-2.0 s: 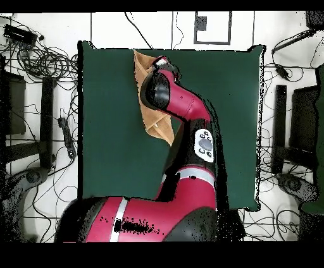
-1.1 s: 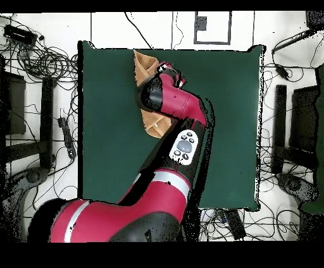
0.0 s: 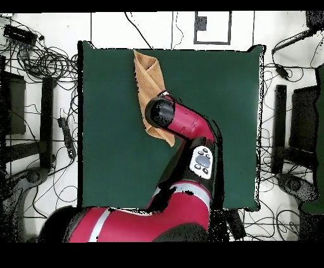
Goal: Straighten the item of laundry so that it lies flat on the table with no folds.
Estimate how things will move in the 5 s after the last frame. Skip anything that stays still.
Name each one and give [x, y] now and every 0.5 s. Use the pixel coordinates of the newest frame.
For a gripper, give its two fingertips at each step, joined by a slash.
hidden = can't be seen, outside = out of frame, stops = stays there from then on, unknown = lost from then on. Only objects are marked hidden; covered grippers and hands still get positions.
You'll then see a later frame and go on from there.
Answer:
tan towel: [154, 98] [154, 98] [154, 98] [151, 97] [144, 95] [141, 95] stops
gripper: [170, 98]/[175, 106] [167, 101]/[172, 109] [167, 100]/[172, 108] [164, 101]/[164, 101] [156, 100]/[156, 100] [148, 99]/[153, 104] [149, 98]/[156, 105] [153, 101]/[153, 101] [151, 100]/[152, 102] [147, 98]/[153, 105] [146, 99]/[152, 107]

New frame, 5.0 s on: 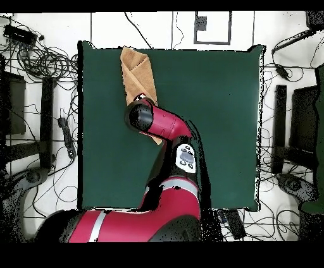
tan towel: [140, 95] [140, 95] [140, 95] [140, 95] [140, 95] [138, 94] [132, 93] [131, 94] [127, 99] [123, 100] [123, 100]
gripper: [146, 99]/[152, 107] [146, 98]/[152, 105] [147, 99]/[152, 105] [149, 102]/[149, 102] [146, 103]/[146, 103] [129, 101]/[129, 101] [112, 100]/[112, 100] [112, 105]/[112, 105] [102, 117]/[102, 118] [92, 123]/[95, 132] [86, 122]/[85, 131]

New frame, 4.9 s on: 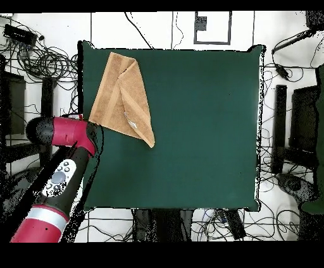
gripper: [87, 122]/[88, 131] [89, 116]/[87, 126] [114, 93]/[110, 105] [132, 75]/[127, 89] [121, 79]/[118, 91] [130, 86]/[127, 98] [158, 91]/[155, 103] [159, 93]/[155, 104] [137, 90]/[135, 100] [133, 84]/[132, 94] [141, 80]/[143, 90]

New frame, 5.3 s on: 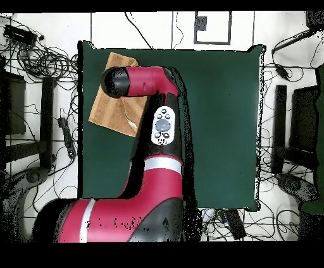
gripper: [138, 77]/[141, 87] [110, 71]/[114, 81] [97, 60]/[103, 70] [115, 61]/[123, 69] [124, 70]/[133, 77] [114, 72]/[124, 78] [109, 82]/[119, 88] [114, 94]/[123, 99] [117, 96]/[126, 101] [119, 95]/[128, 100] [123, 97]/[132, 101]

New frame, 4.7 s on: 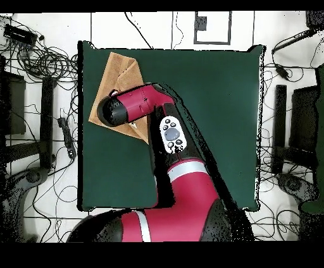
tan towel: [123, 100] [123, 100] [123, 100] [122, 99] [122, 99] [124, 100] [130, 101] [139, 103] [141, 102] [142, 102] [143, 102]
gripper: [122, 95]/[131, 100] [123, 98]/[132, 102] [122, 98]/[131, 102] [124, 99]/[128, 100] [125, 99]/[125, 99] [130, 100]/[130, 100] [154, 100]/[154, 100] [167, 106]/[167, 106] [171, 106]/[171, 106] [177, 99]/[183, 105] [194, 98]/[199, 104]

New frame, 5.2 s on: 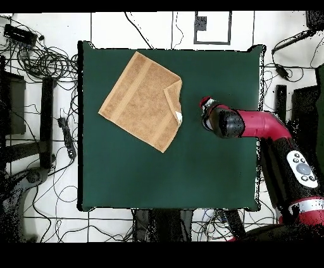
gripper: [203, 100]/[209, 107] [192, 96]/[199, 102] [178, 96]/[185, 102] [170, 103]/[177, 109] [159, 101]/[166, 107] [163, 95]/[169, 101] [177, 94]/[177, 94] [176, 96]/[182, 102] [173, 92]/[181, 98] [172, 83]/[180, 91] [166, 81]/[174, 89]

